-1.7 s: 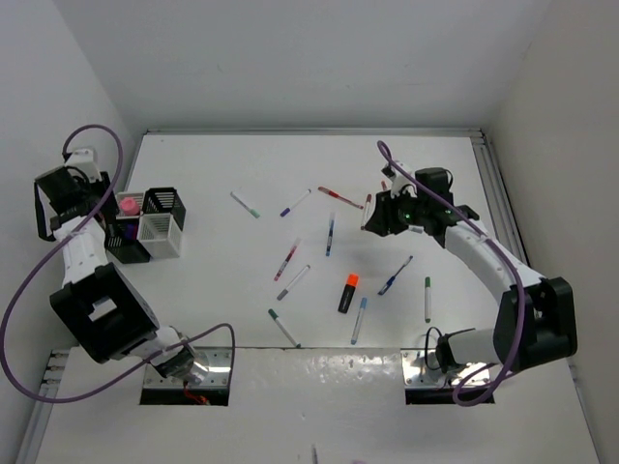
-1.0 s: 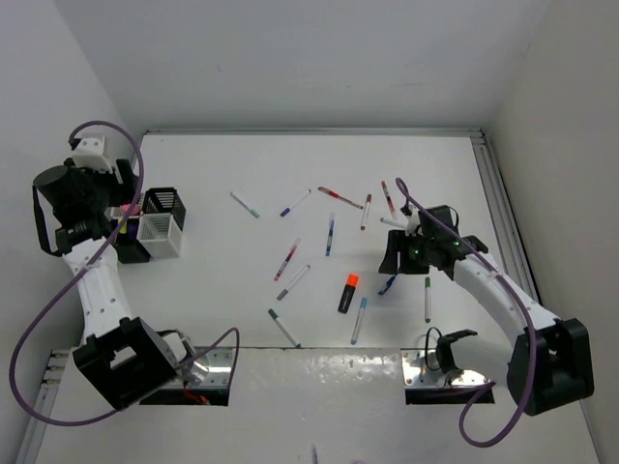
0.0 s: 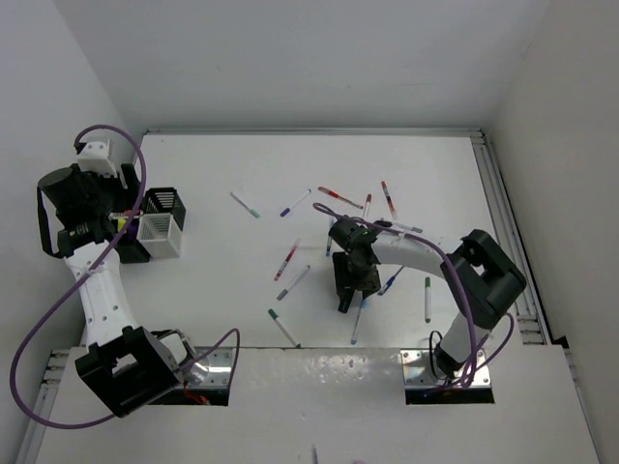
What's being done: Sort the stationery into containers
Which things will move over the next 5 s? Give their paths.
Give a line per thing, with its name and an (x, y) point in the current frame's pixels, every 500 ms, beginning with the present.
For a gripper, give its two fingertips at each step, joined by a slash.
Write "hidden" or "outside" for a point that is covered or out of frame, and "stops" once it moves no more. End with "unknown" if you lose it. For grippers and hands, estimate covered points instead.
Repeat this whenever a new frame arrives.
orange highlighter: (348, 293) (343, 286) (312, 226) (265, 193) (247, 186) (230, 179) (189, 162) hidden hidden hidden (128, 247)
left gripper: (112, 203)/(139, 195) (112, 203)/(139, 195) (174, 202)/(193, 181) (211, 191)/(231, 163) (226, 184)/(240, 166) (225, 176)/(231, 169) (164, 171)/(173, 164) (118, 200)/(127, 197) (114, 220)/(124, 217) (120, 222)/(137, 216) (133, 197)/(159, 189)
right gripper: (339, 297)/(366, 297) (337, 287)/(353, 285) (307, 230)/(319, 226) (261, 201)/(272, 196) (245, 194)/(256, 190) (253, 193)/(266, 193) (309, 199)/(331, 212) (357, 205)/(379, 212) (362, 207)/(383, 215) (352, 212)/(372, 217) (323, 225)/(342, 225)

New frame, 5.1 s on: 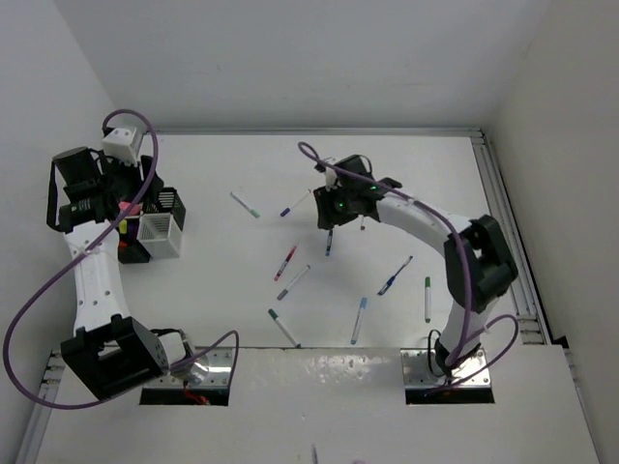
pink gel pen: (287, 259) (287, 259) (294, 258) (286, 210) (276, 191) (265, 203) (261, 207) (249, 201) (178, 184) (144, 198) (146, 203)
white marker with gray cap: (293, 282) (293, 282) (301, 287) (306, 290) stops
left gripper: (134, 193)/(162, 185) (132, 193)/(160, 186) (132, 193)/(160, 186) (183, 195)/(200, 185) (216, 192)/(228, 181) (233, 184)/(244, 175) (244, 183)/(251, 177) (237, 180)/(241, 176) (167, 166)/(172, 160) (135, 180)/(141, 174) (140, 183)/(146, 178)
right gripper: (318, 227)/(338, 226) (286, 239)/(307, 238) (289, 245)/(297, 244) (280, 194)/(287, 196) (268, 175)/(275, 178) (252, 187)/(260, 191) (247, 191)/(254, 195) (246, 196)/(268, 205) (282, 204)/(307, 216) (312, 215)/(332, 224) (317, 219)/(336, 228)

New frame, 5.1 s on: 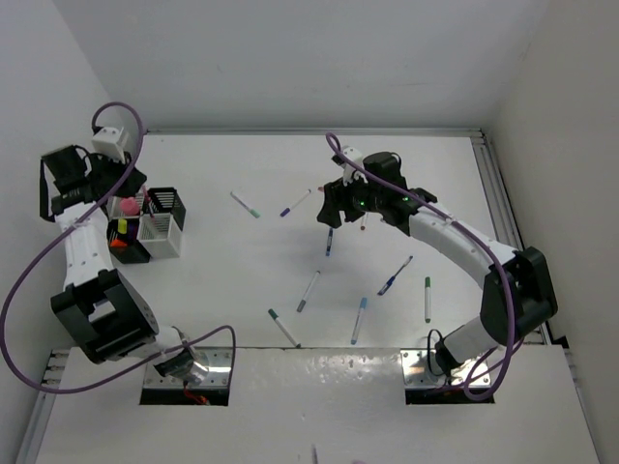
pink gel pen: (147, 201) (145, 178) (171, 201) (171, 201) (171, 201) hidden hidden (171, 201) stops
blue gel pen: (330, 234) (330, 234) (330, 234) (330, 234) (327, 235) (289, 228) (272, 222) (239, 201) (151, 172) (152, 191) (155, 211)
left gripper: (141, 182)/(147, 177) (137, 159)/(144, 153) (148, 182)/(166, 170) (157, 186)/(177, 171) (172, 188)/(189, 172) (233, 204)/(242, 196) (255, 198)/(261, 193) (235, 182)/(238, 177) (146, 158)/(153, 152) (143, 173)/(151, 165) (150, 178)/(168, 167)
right gripper: (317, 219)/(337, 228) (320, 220)/(339, 227) (334, 225)/(353, 225) (320, 231)/(340, 228) (322, 233)/(331, 233) (284, 226)/(292, 229) (266, 217)/(273, 221) (269, 219)/(292, 224) (344, 233)/(364, 235) (378, 250)/(396, 247) (384, 275)/(400, 269)

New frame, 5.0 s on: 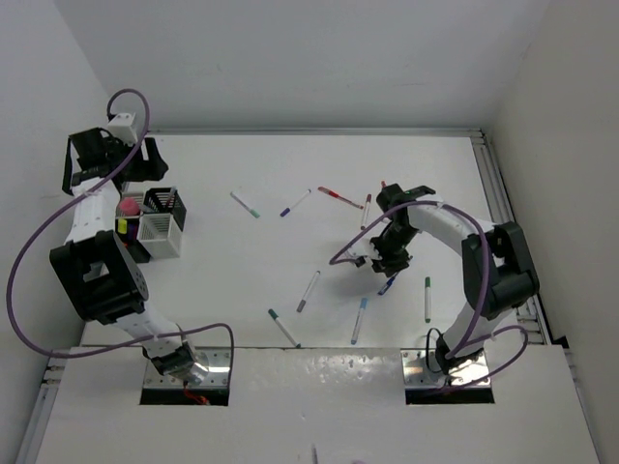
blue ballpoint pen: (395, 276) (395, 276) (390, 275) (338, 202) (297, 168) (272, 173) (241, 178) (205, 180) (170, 181) (158, 187) (164, 196)
left gripper: (150, 179)/(168, 167) (154, 171)/(171, 157) (155, 170)/(173, 154) (191, 171)/(209, 151) (233, 172)/(252, 154) (256, 165)/(267, 154) (237, 164)/(244, 158) (201, 169)/(208, 163) (165, 173)/(173, 169) (146, 173)/(158, 166) (142, 168)/(159, 157)
right gripper: (384, 276)/(399, 269) (391, 274)/(404, 269) (393, 273)/(401, 269) (342, 210)/(348, 212) (298, 181)/(303, 184) (273, 186)/(278, 190) (280, 189)/(287, 194) (300, 188)/(311, 194) (321, 188)/(336, 194) (332, 192)/(348, 196) (336, 199)/(350, 198)

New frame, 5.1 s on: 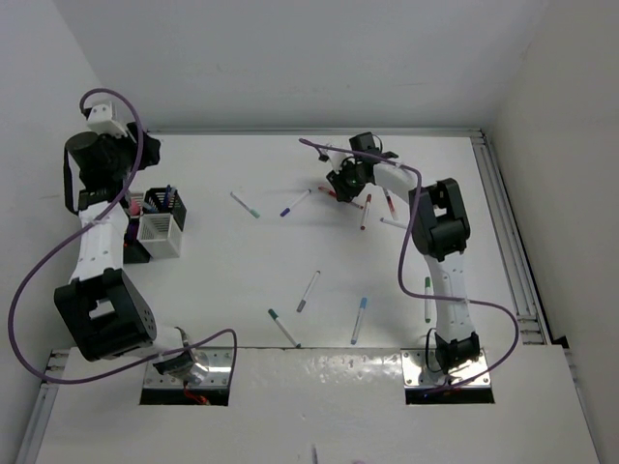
red ballpoint pen: (340, 197) (335, 194) (299, 157) (262, 179) (215, 163) (155, 138) (155, 171) (155, 204) (156, 207) (156, 207) hidden
red gel pen: (389, 200) (389, 200) (389, 200) hidden hidden (389, 200) (389, 200) (389, 200) (389, 200) (389, 190) (358, 177)
left gripper: (140, 167)/(160, 155) (154, 165)/(173, 143) (177, 161)/(194, 135) (232, 164)/(246, 152) (202, 151)/(211, 143) (148, 135)/(155, 128) (146, 157)/(157, 149) (144, 178)/(160, 170) (141, 175)/(160, 164) (142, 171)/(162, 156) (216, 187)/(217, 161)
right gripper: (338, 201)/(351, 199) (336, 197)/(342, 195) (299, 161)/(304, 165) (261, 183)/(267, 187) (291, 183)/(302, 189) (333, 179)/(352, 188) (357, 186)/(374, 190) (380, 192)/(396, 193) (382, 197)/(396, 196) (383, 186)/(392, 186) (352, 168)/(358, 172)

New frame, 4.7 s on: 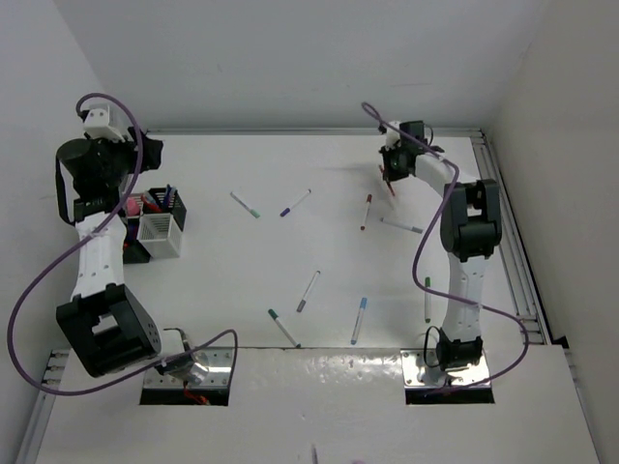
red gel pen: (389, 185) (337, 171) (332, 206) (325, 219) (321, 226) (319, 227) (302, 212) (220, 183) (150, 166) (153, 192) (154, 203)
left gripper: (143, 170)/(162, 154) (265, 198)/(254, 165) (308, 249)/(316, 220) (317, 255)/(326, 233) (319, 250)/(328, 230) (323, 247)/(329, 239) (310, 221)/(313, 214) (218, 183)/(223, 176) (140, 158)/(147, 151) (137, 182)/(153, 174) (140, 190)/(159, 178)
right gripper: (384, 180)/(391, 181) (330, 161)/(336, 166) (328, 199)/(334, 204) (320, 211)/(326, 216) (317, 218)/(322, 223) (314, 221)/(319, 226) (351, 175)/(365, 192) (376, 180)/(390, 195) (392, 193)/(406, 204) (383, 206)/(399, 212) (366, 249)/(384, 243)

